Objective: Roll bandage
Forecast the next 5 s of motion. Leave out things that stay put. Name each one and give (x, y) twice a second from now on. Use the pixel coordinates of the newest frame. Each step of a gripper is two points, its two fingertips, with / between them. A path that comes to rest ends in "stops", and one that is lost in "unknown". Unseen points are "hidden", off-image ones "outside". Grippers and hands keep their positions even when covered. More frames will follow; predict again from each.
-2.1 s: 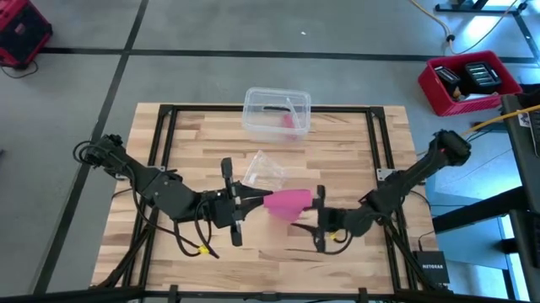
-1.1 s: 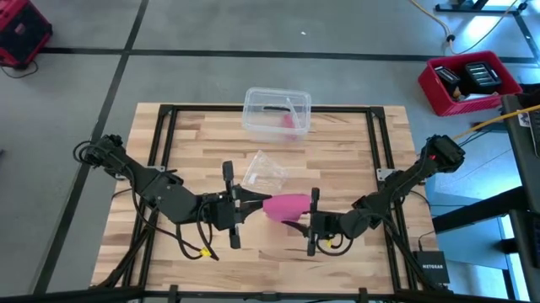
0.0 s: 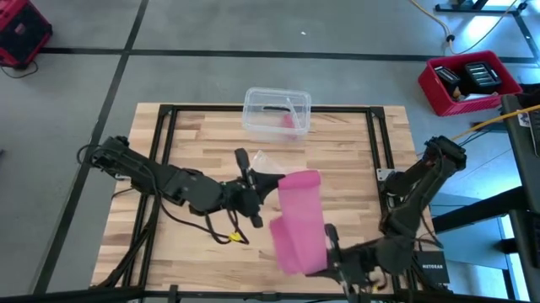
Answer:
pink bandage: (300, 224) (310, 236) (310, 248) (315, 244) (315, 226) (309, 224) (308, 230) (308, 234) (309, 237) (308, 240) (307, 244)
robot's left gripper: (285, 175)/(285, 176) (292, 192)/(292, 193) (289, 216)/(288, 217) (285, 237)/(285, 237) (283, 247)/(282, 248) (285, 253)/(285, 254) (294, 242)/(294, 243) stops
robot's right gripper: (306, 276)/(306, 276) (317, 281)/(317, 280) (322, 270)/(322, 269) (331, 232)/(331, 231) (331, 189)/(331, 188) (307, 171)/(308, 170) (298, 189)/(300, 184) (295, 202)/(299, 188) (298, 212)/(301, 199) (305, 205)/(309, 192) (309, 210)/(312, 197)

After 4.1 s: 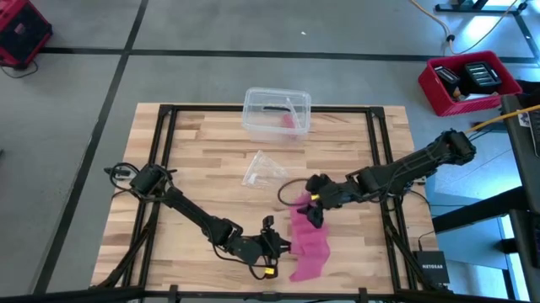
pink bandage: (309, 237) (308, 241) (307, 245) (307, 255) (309, 255) (309, 255) (308, 255) (308, 238) (312, 205) (311, 198) (303, 206)
robot's right gripper: (297, 210)/(302, 198) (304, 203)/(309, 191) (316, 215)/(319, 202) (334, 241)/(335, 225) (333, 269)/(333, 255) (321, 264)/(322, 258) (324, 275)/(324, 275) (319, 213)/(319, 213) (331, 147)/(331, 147) (332, 141)/(334, 138) (327, 174)/(333, 160)

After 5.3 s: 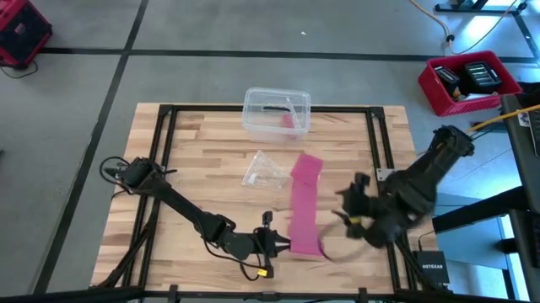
pink bandage: (305, 205) (306, 205) (307, 205) (308, 207) (308, 210) (308, 214) (308, 218) (308, 221) (311, 227) (315, 239) (317, 251)
robot's left gripper: (296, 243)/(296, 244) (298, 233)/(298, 234) (300, 234)/(301, 234) (300, 236)/(300, 237) (296, 231)/(296, 232) (298, 219)/(298, 220) (297, 224)/(297, 225) (298, 222)/(298, 223) (295, 206)/(295, 207) (294, 200)/(294, 201) (296, 209)/(296, 210)
robot's right gripper: (333, 210)/(336, 194) (337, 238)/(339, 220) (318, 230)/(321, 215) (309, 223)/(311, 214) (311, 235)/(311, 235) (311, 247)/(311, 244) (311, 236)/(312, 224) (311, 234)/(311, 232) (318, 259)/(318, 258) (326, 281)/(326, 281) (327, 297)/(327, 297)

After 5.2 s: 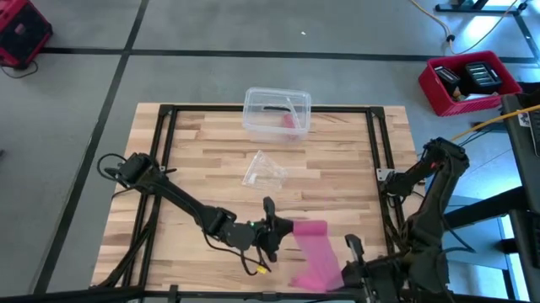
pink bandage: (317, 256) (312, 257) (313, 234) (309, 228) (304, 237) (309, 241) (312, 244) (312, 247) (311, 245) (308, 235) (305, 231)
robot's left gripper: (299, 222)/(299, 223) (295, 246)/(295, 247) (291, 256)/(291, 257) (291, 262)/(291, 263) (292, 242)/(292, 243) (295, 213)/(295, 214) (296, 213)/(296, 213) (296, 207)/(296, 208) (298, 222)/(298, 223) (292, 242)/(292, 243) (291, 247)/(291, 248)
robot's right gripper: (328, 293)/(328, 292) (329, 259)/(329, 259) (327, 193)/(327, 192) (314, 185)/(314, 185) (309, 201)/(309, 201) (328, 276)/(327, 276) (321, 284)/(321, 284) (320, 298)/(320, 297) (319, 269)/(319, 268) (315, 194)/(315, 193) (304, 172)/(304, 172)

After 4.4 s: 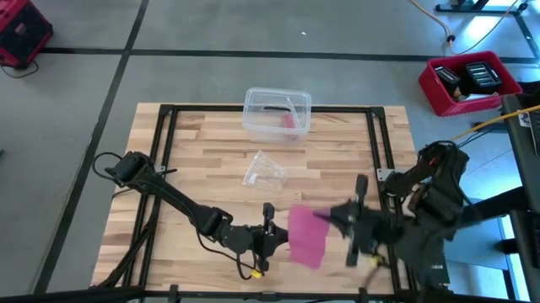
pink bandage: (308, 236) (306, 232) (304, 228) (302, 225) (301, 219) (300, 217) (301, 219) (300, 241) (304, 239) stops
robot's right gripper: (314, 207)/(315, 207) (306, 172)/(306, 172) (302, 200)/(303, 191) (303, 204)/(304, 192) (301, 198)/(303, 186) (300, 198)/(303, 187) (305, 191)/(308, 180) (310, 200)/(312, 189) (335, 231)/(334, 217) (327, 252)/(327, 239) (314, 256)/(313, 244)

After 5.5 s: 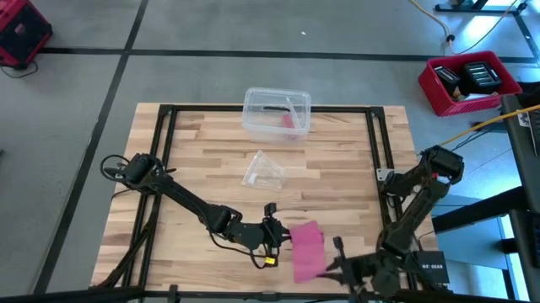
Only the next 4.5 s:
pink bandage: (308, 251) (305, 234) (310, 207) (302, 217) (293, 227) (296, 232) (300, 231) (300, 229) (300, 229) (289, 231)
robot's left gripper: (296, 235)/(296, 236) (296, 235)/(296, 236) (291, 248)/(291, 250) (288, 257)/(288, 259) (288, 257)/(288, 259) (289, 246)/(289, 247) (289, 229)/(289, 230) (289, 229)/(289, 231) (289, 229)/(289, 231) (272, 229)/(272, 231)
robot's right gripper: (316, 275)/(316, 273) (313, 236)/(313, 236) (310, 162)/(310, 162) (305, 158)/(308, 150) (321, 180)/(324, 164) (335, 212)/(336, 193) (325, 233)/(328, 215) (307, 236)/(308, 219) (297, 236)/(297, 227) (308, 234)/(308, 234)

